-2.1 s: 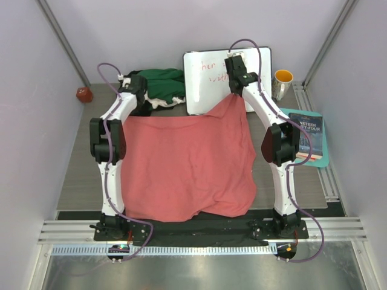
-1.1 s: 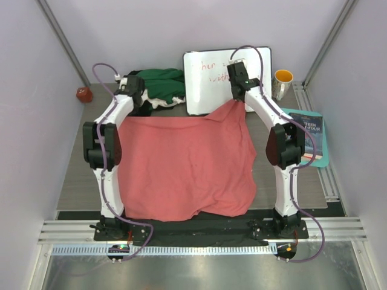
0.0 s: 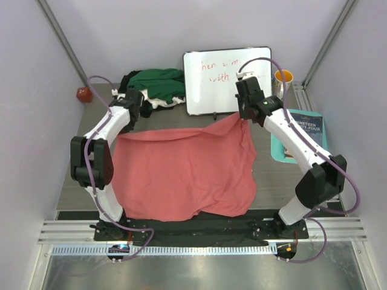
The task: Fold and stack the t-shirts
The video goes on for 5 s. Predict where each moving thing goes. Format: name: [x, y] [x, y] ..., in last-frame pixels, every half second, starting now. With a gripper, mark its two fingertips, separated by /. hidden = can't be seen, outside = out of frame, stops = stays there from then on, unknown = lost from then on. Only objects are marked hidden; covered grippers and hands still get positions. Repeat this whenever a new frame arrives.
robot's left gripper: [116, 133]/[116, 133] [114, 132]/[114, 132] [113, 143]/[113, 143] [114, 147]/[114, 147] [114, 150]/[114, 150] [117, 156]/[117, 156] [112, 158]/[118, 158] [107, 144]/[118, 143] [127, 142]/[137, 142] stops
robot's right gripper: [248, 113]/[248, 113] [244, 129]/[244, 129] [245, 132]/[245, 132] [245, 145]/[245, 145] [246, 150]/[246, 150] [244, 154]/[244, 154] [245, 159]/[245, 159] [245, 158]/[249, 157] [228, 160]/[233, 159] [214, 167]/[221, 165] [209, 163]/[215, 161]

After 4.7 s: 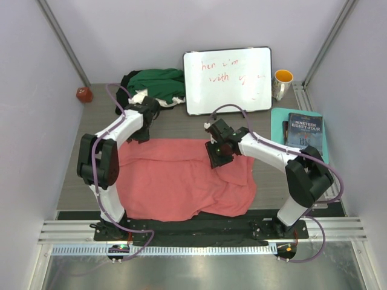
robot's left gripper: [129, 142]/[138, 142] [130, 143]/[139, 142] [131, 143]/[140, 143] [132, 143]/[140, 143] [135, 144]/[143, 144] [139, 148]/[147, 149] stops
robot's right gripper: [212, 167]/[219, 165] [209, 164]/[215, 162] [214, 157]/[214, 157] [221, 146]/[227, 143] [224, 145]/[232, 143] [215, 144]/[224, 142] [215, 161]/[223, 157] [217, 166]/[224, 163] [220, 166]/[221, 166] [218, 160]/[218, 160] [220, 174]/[220, 173]

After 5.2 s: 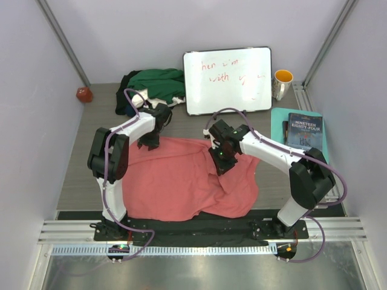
robot's right gripper: [219, 174]/[221, 173] [222, 180]/[227, 178] [225, 178]/[231, 176] [231, 170]/[239, 169] [235, 175]/[243, 175] [236, 177]/[239, 177] [241, 172]/[244, 173] [237, 174]/[243, 175] [238, 178]/[239, 178] [241, 177]/[241, 177] [244, 172]/[244, 172]

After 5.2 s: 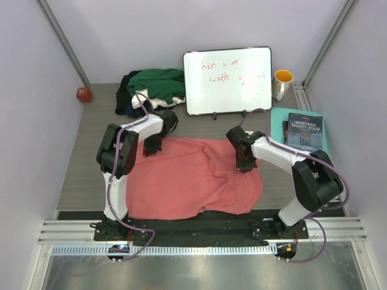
robot's right gripper: [245, 171]/[245, 171] [247, 164]/[247, 164] [246, 158]/[251, 158] [220, 157]/[226, 156] [209, 158]/[215, 156] [213, 163]/[219, 161] [215, 169]/[220, 166] [218, 167]/[218, 167] [218, 163]/[218, 162] [220, 173]/[225, 171] [211, 158]/[217, 155]

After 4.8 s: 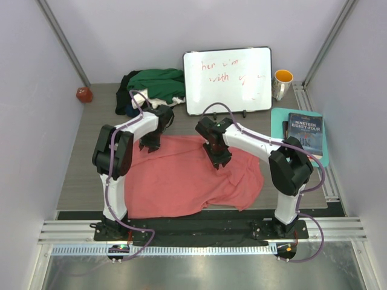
robot's left gripper: [141, 150]/[148, 151] [142, 151]/[148, 152] [142, 151]/[149, 152] [142, 151]/[148, 152] [142, 151]/[148, 152] [142, 151]/[149, 152] [142, 151]/[149, 152] [138, 146]/[146, 146] [138, 147]/[149, 148] [141, 154]/[152, 155] [146, 158]/[150, 158]
robot's right gripper: [218, 168]/[223, 166] [207, 159]/[212, 156] [206, 164]/[211, 161] [208, 166]/[210, 165] [208, 163]/[208, 163] [204, 167]/[208, 165] [211, 162]/[216, 159] [234, 145]/[239, 145] [230, 153]/[236, 152] stops

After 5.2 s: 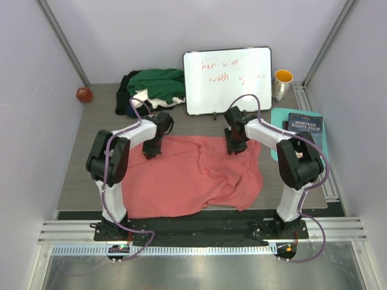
robot's left gripper: [148, 158]/[148, 158] [146, 155]/[146, 155] [143, 162]/[143, 162] [140, 163]/[141, 163] [132, 162]/[141, 164] [136, 166]/[136, 166] [130, 164]/[136, 166] [131, 148]/[140, 149] [132, 150]/[132, 150] [135, 154]/[135, 154] [136, 152]/[136, 152]
robot's right gripper: [230, 154]/[236, 153] [236, 155]/[240, 155] [236, 154]/[241, 154] [237, 152]/[242, 152] [239, 151]/[244, 152] [239, 151]/[244, 151] [241, 150]/[246, 151] [245, 132]/[250, 133] [250, 145]/[250, 145] [249, 149]/[249, 149] [251, 145]/[251, 145]

